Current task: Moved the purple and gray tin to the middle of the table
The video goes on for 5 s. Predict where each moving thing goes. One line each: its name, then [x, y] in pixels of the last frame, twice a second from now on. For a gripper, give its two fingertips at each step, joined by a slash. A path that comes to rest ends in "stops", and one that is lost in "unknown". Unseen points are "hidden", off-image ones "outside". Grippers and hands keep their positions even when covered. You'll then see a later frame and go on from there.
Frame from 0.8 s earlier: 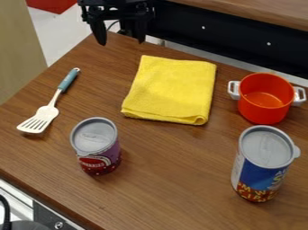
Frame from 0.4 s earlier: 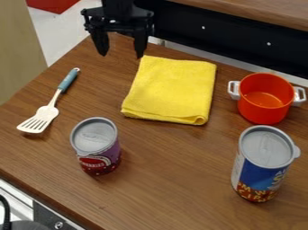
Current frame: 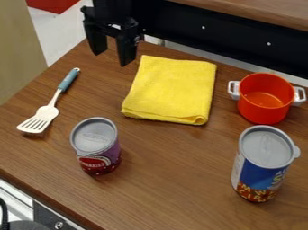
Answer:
purple and gray cherries tin: [96, 145] [96, 145] [96, 145] [96, 145] [96, 145] [112, 147] [139, 150] [169, 155] [188, 157] [195, 158] [195, 158]
black robot gripper: [98, 54]/[124, 66] [95, 58]/[100, 78] [76, 79]/[66, 103] [64, 109]/[46, 137] [76, 120]/[60, 150] [99, 125]/[85, 156] [126, 129]/[115, 160] [157, 136]/[148, 168] [179, 139]/[170, 173] [177, 136]/[167, 169] [137, 112]/[140, 138]

